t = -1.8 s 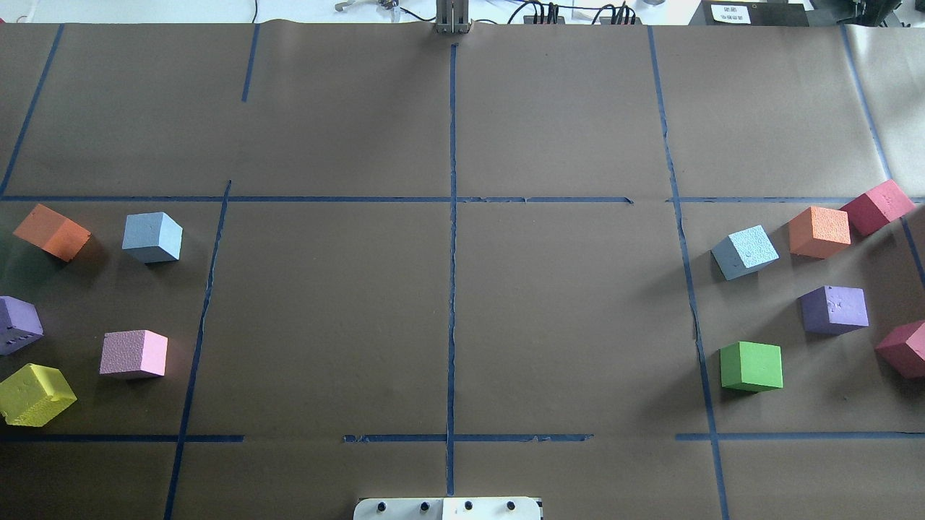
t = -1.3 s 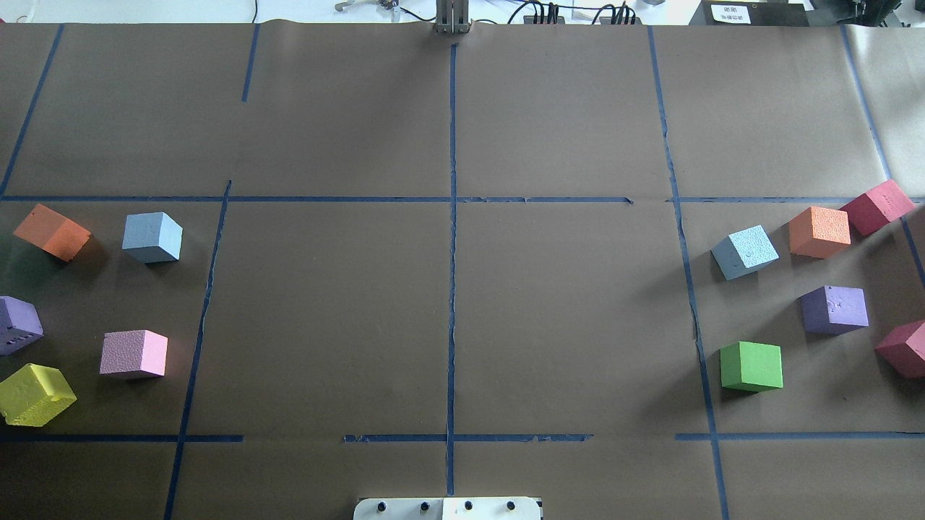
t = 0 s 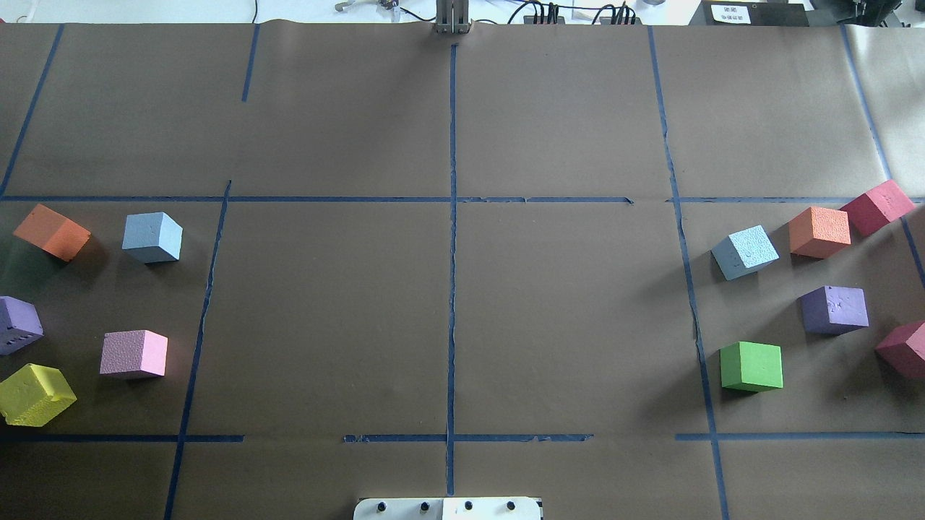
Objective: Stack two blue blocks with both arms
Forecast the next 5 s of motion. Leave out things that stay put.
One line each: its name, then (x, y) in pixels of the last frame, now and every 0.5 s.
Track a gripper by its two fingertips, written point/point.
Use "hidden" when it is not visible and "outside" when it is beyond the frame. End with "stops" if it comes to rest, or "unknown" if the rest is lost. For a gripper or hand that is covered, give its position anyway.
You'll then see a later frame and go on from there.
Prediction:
light blue foam block: (744, 253) (744, 253) (744, 253) (744, 253) (744, 253) (720, 240) (664, 223) (550, 251) (486, 260) (452, 266) (448, 269)
robot's left gripper: outside outside outside outside outside outside outside outside/(39, 184) outside/(46, 186) stops
robot's right gripper: outside (806, 214)/(858, 208) (756, 233)/(806, 225) (732, 251)/(780, 241) (722, 257)/(766, 247) (719, 244)/(748, 237) (650, 221)/(682, 218) (539, 245)/(572, 248) (471, 256)/(504, 262) (437, 262)/(469, 268) (432, 265)/(469, 270)

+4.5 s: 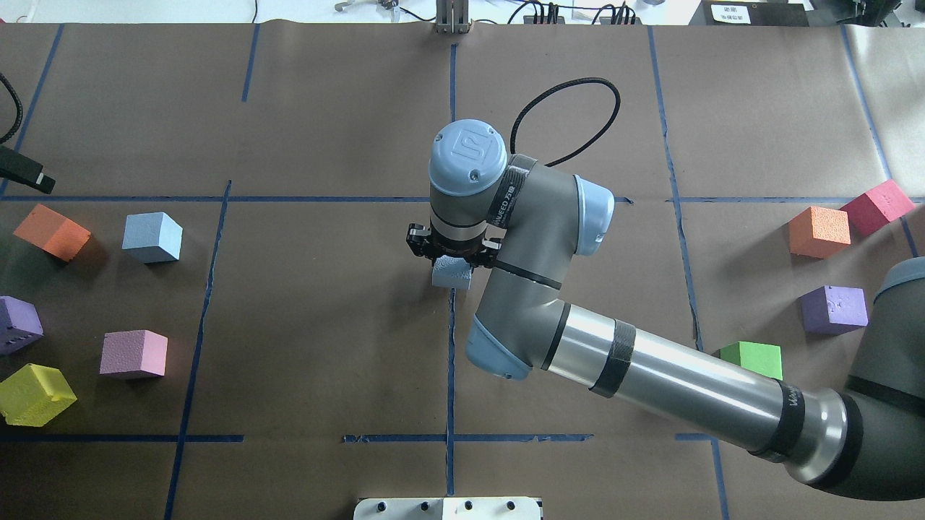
light blue foam block: (152, 237) (152, 237) (152, 237) (152, 237) (152, 237) (152, 237) (151, 237) (150, 237) (157, 230) (183, 212) (296, 230)
robot's left gripper: outside/(47, 186) outside/(47, 186) outside/(47, 186) (20, 175)/(73, 184) (101, 201)/(154, 209) (109, 217)/(164, 222) (116, 235)/(170, 241) (129, 244)/(173, 249) (144, 239)/(174, 243) (175, 211)/(209, 214) (268, 222)/(304, 225)
robot's right gripper: (438, 262)/(469, 267) (433, 265)/(468, 270) (416, 256)/(469, 264) (414, 227)/(476, 238) (505, 170)/(574, 175) (611, 109)/(681, 112) (666, 78)/(737, 80) (695, 65)/(766, 66) (706, 59)/(778, 60) (775, 74)/(844, 72) (880, 111)/outside

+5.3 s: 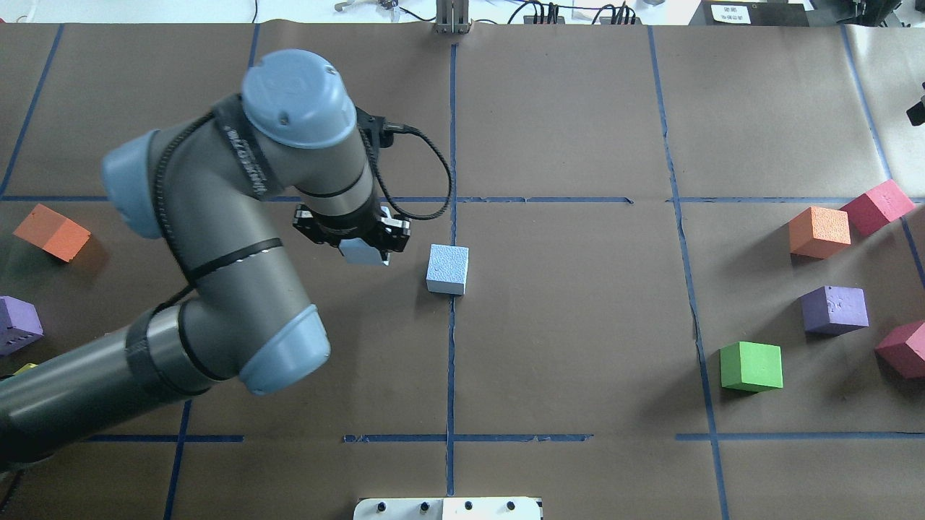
light blue foam block: (366, 241) (406, 243) (444, 244) (445, 249) stops
robot's left gripper: (343, 248)/(378, 251) (416, 250)/(449, 253) (426, 254)/(458, 257) (428, 261)/(460, 265) (433, 261)/(466, 264) (417, 257)/(473, 262) (414, 248)/(473, 252) (348, 216)/(414, 219) (169, 158)/(235, 169) outside/(12, 147) outside
robot's right gripper: (911, 120)/outside (915, 124)/outside (916, 124)/outside (916, 125)/outside (915, 124)/outside (915, 124)/outside (915, 123)/outside outside outside outside outside

